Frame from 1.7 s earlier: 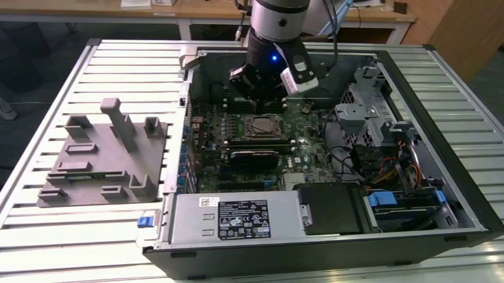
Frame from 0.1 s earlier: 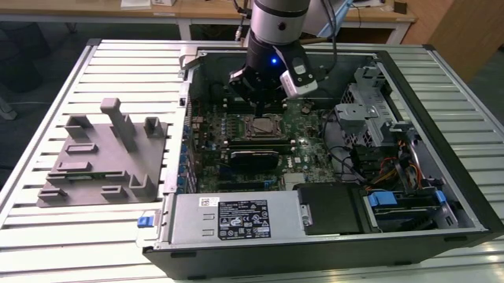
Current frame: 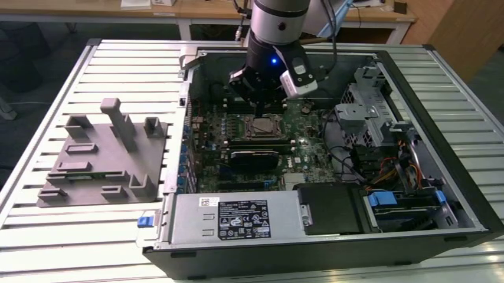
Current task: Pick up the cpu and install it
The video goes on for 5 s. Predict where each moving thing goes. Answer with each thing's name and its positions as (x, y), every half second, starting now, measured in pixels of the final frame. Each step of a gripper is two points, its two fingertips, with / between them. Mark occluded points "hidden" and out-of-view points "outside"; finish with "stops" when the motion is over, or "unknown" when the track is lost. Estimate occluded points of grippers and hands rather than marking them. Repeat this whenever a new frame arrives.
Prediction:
gripper: (258, 118)/(257, 118) (258, 118)/(257, 118) (258, 119)/(257, 119) (258, 121)/(257, 121) (257, 122)/(257, 122) (257, 123)/(257, 123) (256, 125)/(256, 125) (256, 127)/(256, 127) (256, 130)/(256, 130) (255, 132)/(254, 132) (252, 133)/(252, 133)

